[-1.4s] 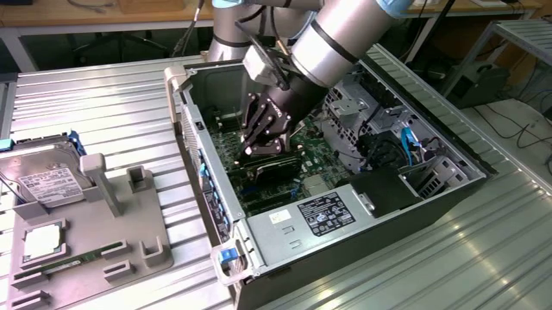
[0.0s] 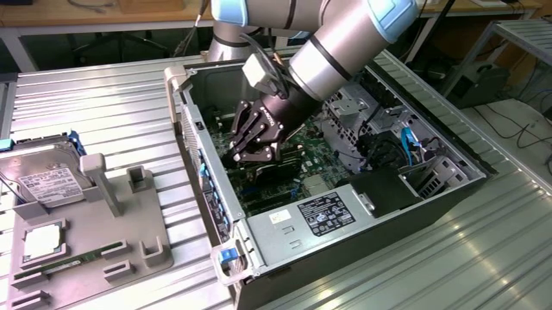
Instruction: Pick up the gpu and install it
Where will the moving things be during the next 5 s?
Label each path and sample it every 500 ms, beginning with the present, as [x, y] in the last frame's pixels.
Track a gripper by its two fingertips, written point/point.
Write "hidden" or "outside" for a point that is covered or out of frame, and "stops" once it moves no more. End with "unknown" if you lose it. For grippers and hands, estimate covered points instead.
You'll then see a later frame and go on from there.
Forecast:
gripper: [226, 164]/[226, 165] [229, 164]/[229, 164] [237, 163]/[237, 164] [240, 159]/[240, 159] [249, 160]/[249, 160] [255, 160]/[255, 160] [253, 160]/[253, 161] [258, 160]/[258, 160] [259, 160]/[259, 160] [257, 161]/[257, 162] [254, 163]/[254, 163]

